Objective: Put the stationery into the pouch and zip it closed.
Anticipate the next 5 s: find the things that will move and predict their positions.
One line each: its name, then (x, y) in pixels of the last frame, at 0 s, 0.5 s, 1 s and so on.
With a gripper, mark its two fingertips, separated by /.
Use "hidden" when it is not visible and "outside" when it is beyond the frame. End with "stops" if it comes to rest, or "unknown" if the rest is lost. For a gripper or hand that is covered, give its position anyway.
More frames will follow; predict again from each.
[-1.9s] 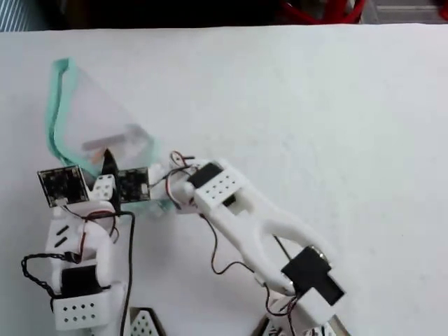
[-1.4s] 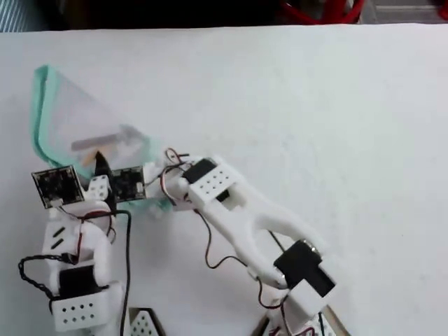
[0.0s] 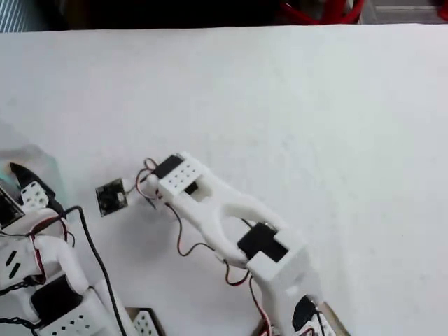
clear zip pouch with teal trim: (13, 170) (46, 152) (178, 136) (195, 144) (199, 153) (201, 155) stops
green and white glue stick: hidden hidden hidden (314, 72) (234, 49) (208, 41) (229, 55) (233, 70) hidden hidden hidden
yellow pen: (6, 170) (46, 154) (172, 150) (190, 156) (193, 171) (196, 174) (196, 174) (196, 174) (196, 174) hidden hidden
brown pen: (10, 154) (51, 138) (183, 134) (200, 141) (205, 156) (207, 161) (207, 161) (207, 161) (207, 161) hidden hidden
left gripper: (6, 165)/(10, 163) (46, 149)/(51, 148) (175, 144)/(181, 144) (192, 148)/(197, 148) (195, 165)/(200, 167) (197, 170)/(202, 171) stops
right gripper: (158, 208)/(156, 195) (197, 158)/(197, 145) (283, 120)/(295, 112) (302, 73)/(327, 67) (218, 47)/(247, 40) (193, 45)/(219, 39) (214, 58)/(240, 54) (216, 69)/(245, 63) (219, 87)/(257, 74) (187, 146)/(209, 122) (176, 180)/(185, 139)

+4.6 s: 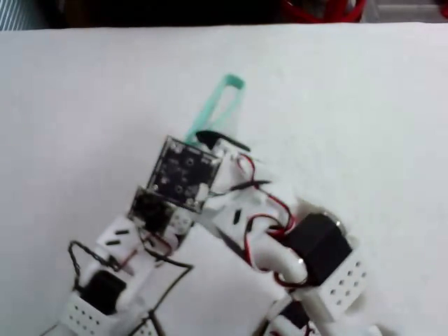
right gripper: (178, 160)/(196, 134) (175, 186)/(183, 141) (165, 196)/(155, 162) (167, 198)/(162, 186) (172, 166)/(176, 149) (185, 118)/(189, 103) (176, 123)/(178, 92) (170, 133)/(168, 96) (172, 133)/(174, 112) (165, 125)/(166, 107) (160, 115)/(159, 99)

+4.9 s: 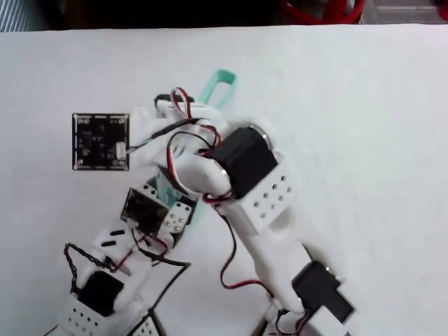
clear zip pouch with teal trim: (197, 153) (197, 153) (198, 153) (195, 157) (191, 164) (192, 172) (195, 171) (197, 168) (196, 170) (193, 170) (186, 149)
left gripper: (194, 167)/(199, 169) (194, 167)/(199, 169) (194, 167)/(199, 169) (192, 165)/(201, 169) (190, 160)/(204, 169) (198, 163)/(206, 169) (197, 162)/(204, 165) (198, 158)/(205, 162) (197, 157)/(203, 161) (198, 153)/(205, 157) (199, 126)/(206, 131)
right gripper: (158, 116)/(156, 99) (169, 110)/(170, 96) (181, 105)/(184, 92) (183, 108)/(188, 98) (179, 117)/(185, 108) (180, 129)/(187, 122) (197, 114)/(206, 107) (221, 82)/(232, 76) (223, 82)/(235, 76) (248, 78)/(262, 75) (283, 89)/(304, 89)

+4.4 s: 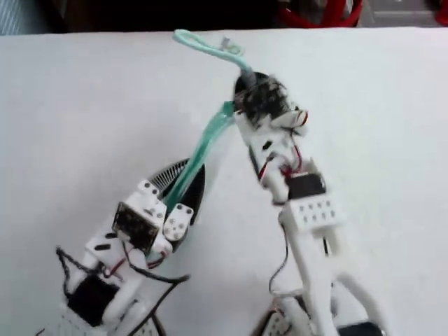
clear zip pouch with teal trim: (194, 174) (187, 153) (180, 133) (181, 117) (213, 119) (215, 136) (217, 151) stops
green and white glue stick: hidden hidden hidden hidden hidden (217, 122) (221, 130) stops
yellow pen: hidden hidden hidden hidden hidden (206, 135) (208, 149) stops
brown pen: hidden hidden hidden hidden hidden (217, 136) (220, 148) stops
white pen: hidden hidden hidden hidden hidden (184, 138) (186, 153) stops
left gripper: (198, 159)/(204, 162) (199, 132)/(206, 136) (200, 104)/(207, 109) (206, 89)/(214, 94) (234, 120)/(239, 124) (231, 144)/(236, 148) (225, 158)/(248, 160) (120, 112)/(131, 112) (52, 108)/(57, 107) (61, 151)/(65, 151) (99, 150)/(103, 150)
right gripper: (241, 76)/(253, 72) (276, 87)/(295, 86) (311, 97)/(337, 101) (341, 110)/(373, 117) (355, 134)/(386, 143) (355, 134)/(386, 143) (355, 134)/(386, 143) (330, 112)/(349, 115) (307, 128)/(317, 126) (314, 181)/(320, 179) (317, 169)/(323, 169)

